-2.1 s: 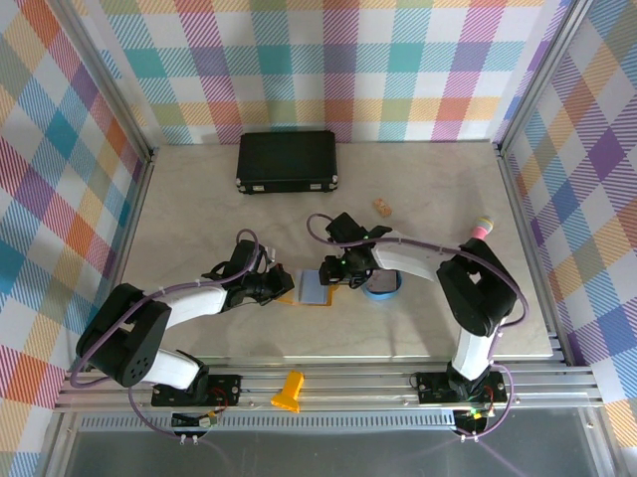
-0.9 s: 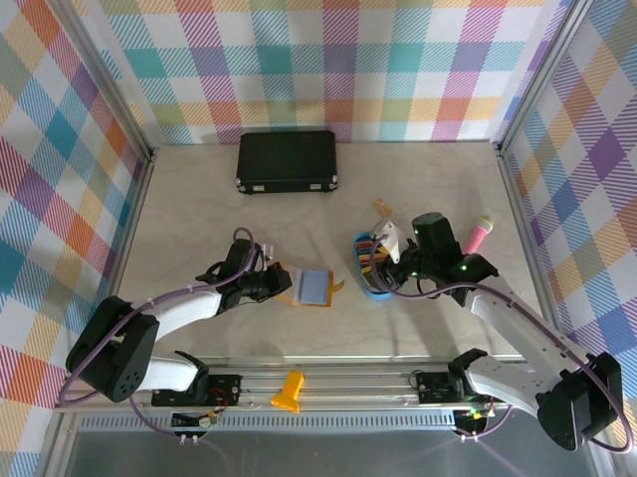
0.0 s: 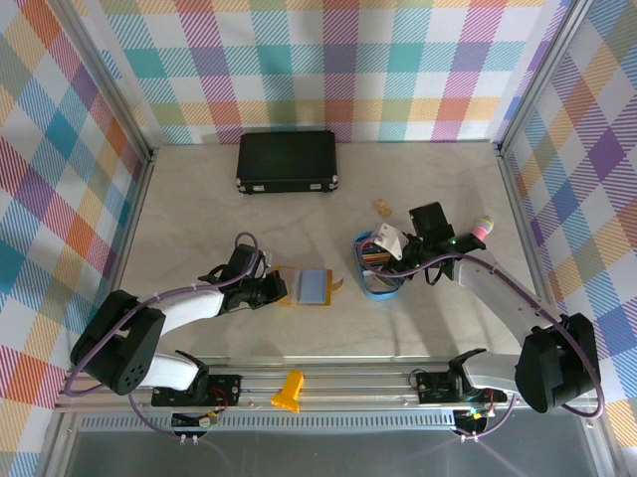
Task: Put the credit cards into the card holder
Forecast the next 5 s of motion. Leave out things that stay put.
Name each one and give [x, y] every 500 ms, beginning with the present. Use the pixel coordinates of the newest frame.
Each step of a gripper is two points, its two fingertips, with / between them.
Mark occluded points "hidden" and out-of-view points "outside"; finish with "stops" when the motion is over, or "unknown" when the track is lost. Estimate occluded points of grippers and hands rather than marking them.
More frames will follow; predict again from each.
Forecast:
robot's right gripper: [380, 273]/[389, 251] [383, 278]/[388, 254] [387, 279]/[389, 258] [385, 282]/[384, 260] [384, 283]/[383, 262] [382, 284]/[380, 264] [380, 277]/[379, 266] [380, 267]/[379, 265] [381, 277]/[378, 256] [379, 284]/[376, 266] [377, 278]/[376, 267]

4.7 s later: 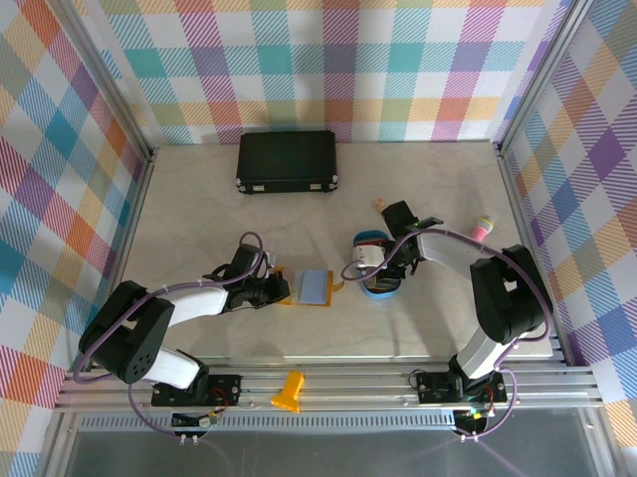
pale pink credit card: [379, 277] [379, 277] [379, 275] [377, 270] [371, 256] [360, 248] [355, 249] [351, 245] [344, 236] [339, 233] [335, 230]
robot's left gripper: [288, 291]/[288, 291] [288, 291]/[288, 291] [288, 291]/[288, 291] [288, 291]/[289, 291] [288, 291]/[289, 291] [289, 290]/[289, 290] [295, 281]/[295, 281] [297, 266]/[308, 261] [315, 245]/[320, 238] [326, 240]/[328, 234] [327, 236]/[327, 236]
robot's right gripper: [379, 283]/[376, 265] [376, 272]/[376, 269] [378, 271]/[378, 270] [383, 273]/[383, 273] [378, 256]/[378, 255] [364, 239]/[365, 239] [364, 243]/[364, 243] [360, 240]/[360, 240] [352, 227]/[352, 227] [348, 226]/[348, 226] [343, 224]/[348, 229]

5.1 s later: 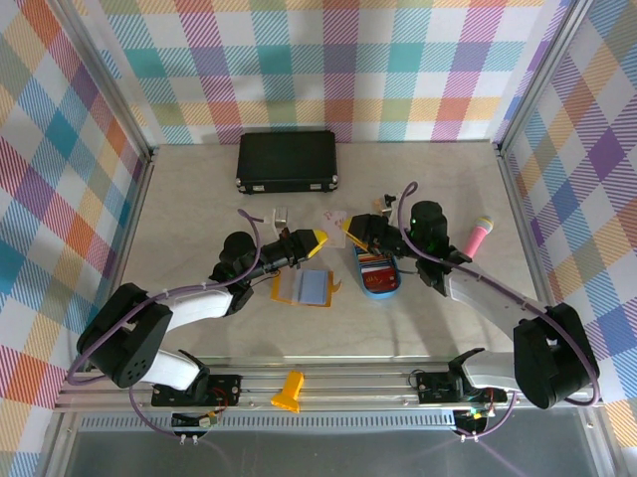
pale pink credit card: [334, 230] [335, 232] [335, 234] [335, 251] [329, 261] [324, 275] [319, 281] [315, 284] [313, 284] stops
robot's left gripper: [326, 236]/[327, 236] [327, 237]/[327, 237] [319, 244]/[322, 238] [275, 258]/[288, 251] [268, 273]/[282, 265] [278, 271]/[286, 266] [280, 279]/[285, 275] [277, 289]/[282, 286] [276, 293]/[280, 290] stops
robot's right gripper: [344, 225]/[350, 231] [343, 233]/[345, 235] [344, 236]/[344, 236] [342, 257]/[342, 257] [335, 265]/[336, 265] [329, 277]/[330, 277] [324, 282]/[324, 282] [319, 285]/[320, 285] [318, 285]/[318, 285] [316, 288]/[316, 288] [313, 285]/[313, 285]

